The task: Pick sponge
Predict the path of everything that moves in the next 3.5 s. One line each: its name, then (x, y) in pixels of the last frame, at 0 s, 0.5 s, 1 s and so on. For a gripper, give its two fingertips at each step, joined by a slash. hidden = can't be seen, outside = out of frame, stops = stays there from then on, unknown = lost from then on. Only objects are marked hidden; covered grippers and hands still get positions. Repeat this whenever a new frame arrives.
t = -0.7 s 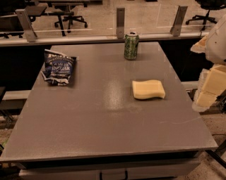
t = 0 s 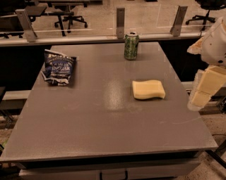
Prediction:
yellow sponge: (149, 90) (149, 90) (149, 90) (149, 90) (148, 92) (146, 90) (144, 78) (142, 67)
robot gripper: (193, 108)/(188, 51) (175, 108)/(173, 58) (161, 109)/(160, 64) (150, 110)/(151, 70) (146, 108)/(146, 79) (143, 101)/(142, 82) (141, 88)/(140, 70) (139, 75)/(138, 58)

